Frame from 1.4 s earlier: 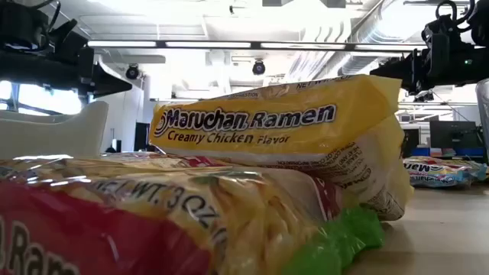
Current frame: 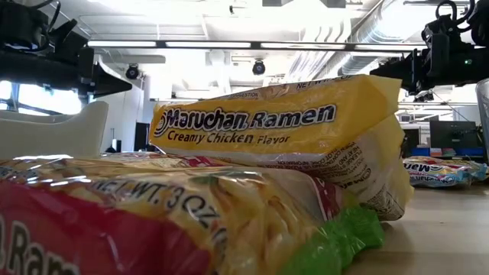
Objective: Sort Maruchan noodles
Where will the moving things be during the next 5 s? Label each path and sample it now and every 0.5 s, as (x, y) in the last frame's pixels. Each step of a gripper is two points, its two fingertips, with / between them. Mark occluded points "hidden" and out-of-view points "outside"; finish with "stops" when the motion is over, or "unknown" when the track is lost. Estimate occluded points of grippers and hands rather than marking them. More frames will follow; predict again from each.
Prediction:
robot's left gripper: (132, 87)/(132, 87) (132, 87)/(132, 87) (132, 87)/(132, 87) (132, 87)/(132, 87) (133, 83)/(133, 83) (133, 74)/(133, 74) (133, 76)/(134, 76) (134, 75)/(134, 75) (134, 70)/(134, 70) (130, 46)/(130, 46) (127, 35)/(127, 35)
robot's right gripper: (369, 80)/(369, 81) (369, 80)/(369, 81) (369, 84)/(369, 84) (370, 87)/(370, 87) (371, 69)/(371, 70) (339, 90)/(340, 96) (314, 148)/(330, 167) (296, 162)/(311, 183) (280, 159)/(286, 169) (252, 117)/(254, 120) (264, 85)/(266, 86)

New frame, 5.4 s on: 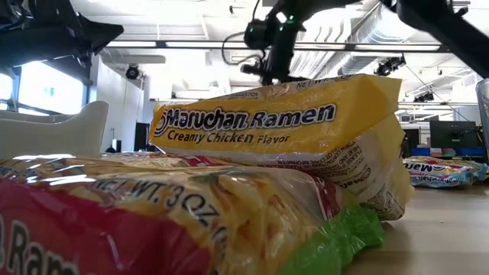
robot's left gripper: (125, 30)/(125, 30) (126, 33)/(126, 33) (126, 32)/(126, 32) (126, 32)/(126, 32) (126, 32)/(126, 32) (126, 32)/(126, 32) (127, 33)/(127, 33) (130, 42)/(130, 41) (134, 63)/(134, 63) stops
robot's right gripper: (269, 115)/(271, 115) (273, 127)/(275, 127) (269, 137)/(271, 137) (264, 141)/(273, 141) (265, 131)/(274, 130) (275, 94)/(275, 94) (245, 113)/(245, 113) (280, 96)/(280, 96) (364, 111)/(367, 112) (419, 147)/(421, 147) (424, 165)/(424, 165)

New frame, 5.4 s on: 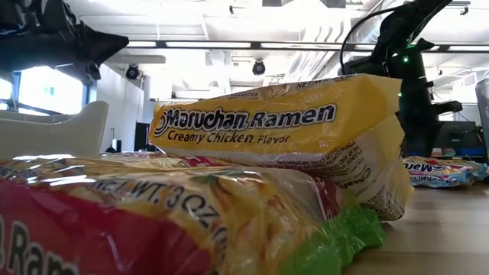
blue ramen pack: (437, 173) (436, 173) (435, 174) (435, 174) (438, 174) (443, 175) (447, 176) (448, 176) (449, 176) (451, 176) (453, 177)
robot's left gripper: (130, 43)/(130, 43) (134, 70)/(134, 70) (131, 44)/(130, 44) (132, 51)/(132, 51) stops
robot's right gripper: (427, 166)/(427, 166) (407, 169)/(407, 169) (348, 161)/(348, 161) (343, 144)/(349, 150) (349, 167)/(353, 176) (347, 171)/(349, 178) (346, 154)/(346, 154) (362, 147)/(364, 151) (363, 160)/(368, 170) (364, 168)/(370, 184) (362, 167)/(363, 178)

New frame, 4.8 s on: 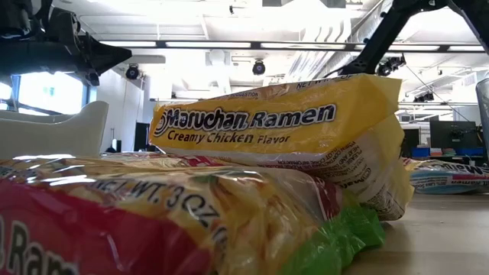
yellow creamy chicken ramen pack: (298, 134) (298, 134) (298, 134) (298, 134) (298, 134) (298, 134) (298, 134) (298, 134) (298, 134) (286, 134) (277, 134)
red and white ramen pack: (225, 194) (225, 194) (225, 194) (225, 194) (225, 194) (225, 194) (225, 194) (225, 194) (225, 194) (217, 194) (210, 194)
yellow creamy chicken ramen pack: hidden hidden (367, 134) (400, 65) (435, 48) (467, 49) (474, 59) (480, 115) (484, 149) (474, 137) (461, 174)
clear plastic bin: (487, 137) (487, 137) (487, 137) (487, 137) (485, 140) (482, 142) (475, 146) (470, 148) (472, 148) (451, 147) (447, 145)
robot's right gripper: (360, 163)/(365, 181) (360, 168)/(361, 169) (355, 126)/(355, 126) (392, 45)/(392, 45) outside outside outside outside outside outside outside

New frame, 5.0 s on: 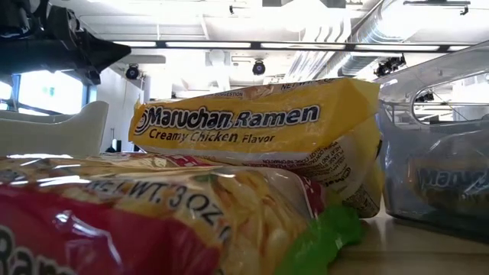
yellow creamy chicken ramen pack: (461, 174) (461, 174) (461, 174) (461, 174) (460, 175) (459, 175) (458, 170) (457, 173) (457, 176) (460, 164) (474, 145)
clear plastic bin: (447, 145) (447, 145) (447, 145) (447, 145) (447, 145) (447, 145) (447, 145) (447, 145) (447, 145) (449, 130) (457, 110)

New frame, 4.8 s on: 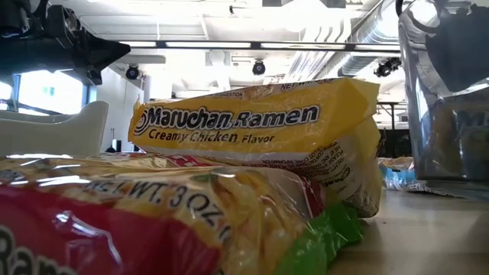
yellow creamy chicken ramen pack: (474, 130) (474, 168) (471, 172) (467, 176) (466, 175) (467, 172) (467, 169) (467, 167) stops
clear plastic bin: (458, 93) (455, 136) (450, 137) (446, 137) stops
robot's left gripper: (131, 49)/(131, 49) (131, 49)/(131, 49) (131, 48)/(131, 48) (130, 42)/(130, 42) (129, 37)/(129, 37) stops
robot's right gripper: outside outside outside outside outside outside outside (452, 56)/(452, 56) outside outside outside

